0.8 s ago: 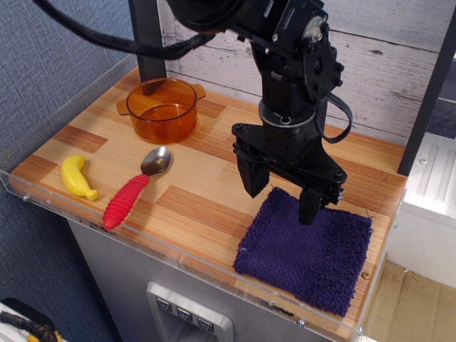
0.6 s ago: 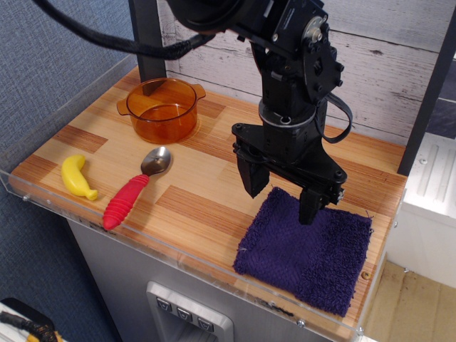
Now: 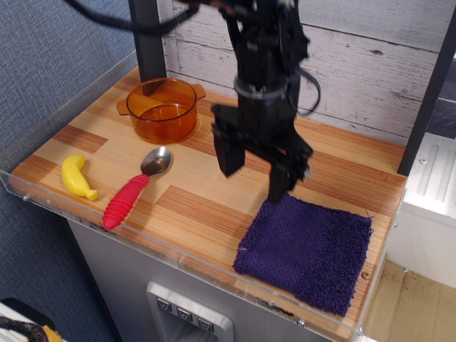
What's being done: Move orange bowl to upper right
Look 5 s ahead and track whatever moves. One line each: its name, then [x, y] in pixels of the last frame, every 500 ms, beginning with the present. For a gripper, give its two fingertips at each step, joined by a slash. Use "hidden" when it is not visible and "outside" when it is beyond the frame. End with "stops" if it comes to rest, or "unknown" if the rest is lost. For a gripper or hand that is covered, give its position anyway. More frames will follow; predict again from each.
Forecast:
orange transparent bowl with handles: [162, 110] [162, 110] [162, 110] [162, 110] [162, 110] [155, 104] [147, 85] [156, 78] [197, 98] [256, 112] [306, 130]
black robot gripper: [228, 175]/[276, 202] [193, 121]/[235, 143] [170, 109]/[208, 130] [161, 109]/[192, 130] [166, 123]/[190, 141] [170, 129]/[177, 133] [165, 112]/[172, 116] [174, 108]/[181, 112] [215, 129]/[222, 134] [273, 145]/[280, 150] [321, 163]/[328, 169]

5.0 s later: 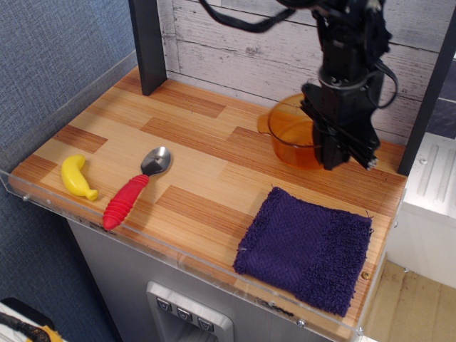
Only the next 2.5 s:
orange transparent bowl with handles: [306, 130] [324, 142] [325, 145] stops
black robot gripper: [321, 163]/[328, 169] [333, 173]/[343, 181] [326, 165]/[347, 187] [310, 138]/[344, 168] [247, 127]/[287, 153] [197, 118]/[241, 140]

